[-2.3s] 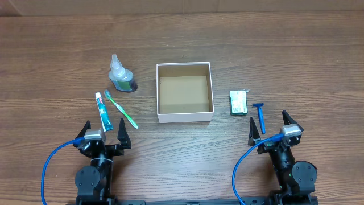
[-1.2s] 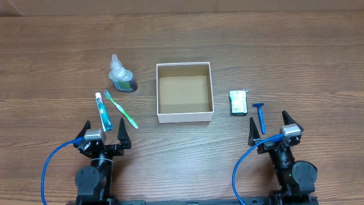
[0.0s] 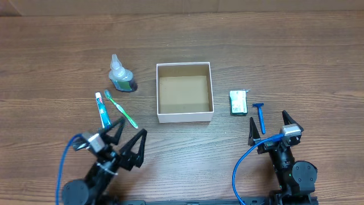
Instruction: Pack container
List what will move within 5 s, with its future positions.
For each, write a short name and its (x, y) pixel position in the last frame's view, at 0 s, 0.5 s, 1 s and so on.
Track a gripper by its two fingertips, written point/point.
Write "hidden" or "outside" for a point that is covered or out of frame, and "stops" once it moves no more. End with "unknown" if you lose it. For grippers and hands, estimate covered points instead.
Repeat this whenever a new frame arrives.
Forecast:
clear soap pump bottle: (122, 76) (122, 76) (122, 76) (122, 76) (122, 76) (122, 76) (122, 76) (120, 76) (119, 76) (115, 65) (147, 70)
robot's left gripper: (126, 119)/(145, 130) (88, 79)/(122, 72) (81, 57)/(115, 54) (99, 53)/(128, 50) (109, 64)/(131, 61) (115, 63)/(125, 62) (111, 66)/(128, 64) (112, 69)/(124, 68) (111, 68)/(119, 67) (104, 57)/(113, 56) (141, 53)/(148, 52)

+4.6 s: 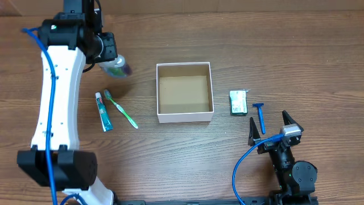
clear soap pump bottle: (114, 62) (155, 72) (175, 74) (175, 74) (172, 67) (172, 68) (172, 72) (171, 74) stops
robot's left gripper: (104, 54)/(112, 53) (148, 54)/(156, 52) (170, 51)/(176, 50) (168, 53)/(173, 52) (165, 46)/(171, 45) (167, 47)/(173, 46) (166, 53)/(175, 53) (163, 52)/(176, 53) (121, 40)/(147, 38) (106, 95)/(129, 88) (107, 111)/(126, 104)

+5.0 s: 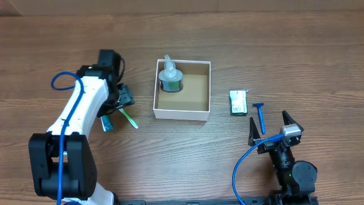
green toothbrush: (121, 109) (121, 109) (120, 109) (120, 110) (119, 109) (112, 89) (133, 91) (162, 101) (168, 102) (172, 102) (176, 101)
robot's left gripper: (107, 111)/(126, 104) (106, 106)/(121, 97) (110, 114)/(124, 103) (114, 115)/(121, 109) (117, 111)/(119, 109) (110, 88)/(112, 87) (129, 55)/(132, 55) (178, 65)/(182, 65) (149, 83)/(156, 83) (144, 98)/(166, 91) (146, 101)/(167, 94)

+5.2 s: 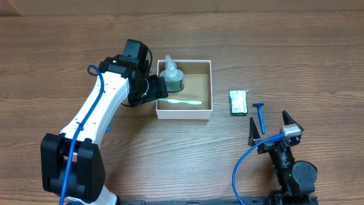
green toothbrush: (176, 101) (171, 101) (169, 101) (169, 101) (169, 101) (171, 102) (175, 102) (179, 101) (186, 95) (192, 84) (180, 95)
robot's left gripper: (146, 101)/(167, 94) (147, 102)/(160, 97) (148, 100)/(160, 96) (150, 99)/(158, 96) (151, 90)/(162, 86) (144, 102)/(164, 95) (155, 98)/(161, 95) (159, 97)/(163, 96) (168, 90)/(171, 88) (191, 75)/(194, 75) (188, 79)/(193, 79)

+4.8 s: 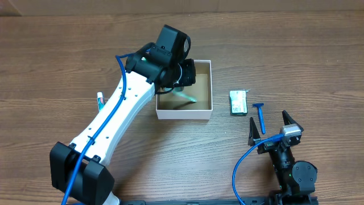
teal toothpaste tube: (103, 112) (103, 112) (103, 112) (103, 112) (103, 112) (103, 112) (104, 112) (104, 112) (140, 105) (177, 98) (200, 94)
robot's left gripper: (188, 77)/(193, 77) (176, 89)/(186, 88) (119, 98)/(131, 95) (90, 119)/(106, 109) (93, 108)/(109, 100) (97, 110)/(107, 104) (98, 109)/(106, 105) (102, 109)/(103, 108) (133, 64)/(134, 64) (192, 67)/(192, 67) (183, 63)/(203, 68)

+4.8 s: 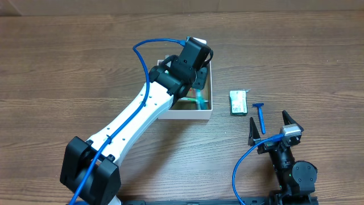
green and white soap packet: (238, 102) (238, 102) (238, 102) (238, 102) (238, 102) (238, 102) (238, 102) (238, 102) (238, 102) (238, 103) (239, 90)
robot's left gripper: (184, 67)/(202, 72) (125, 49)/(154, 48) (68, 67)/(99, 53) stops
robot's right gripper: (252, 121)/(282, 114) (251, 121)/(282, 114) (252, 121)/(282, 114) (250, 121)/(280, 114) (256, 116)/(286, 107) (237, 83)/(262, 87) (226, 92)/(252, 91) (223, 97)/(248, 94) (226, 102)/(251, 100) (230, 103)/(244, 102) (234, 95)/(246, 95)

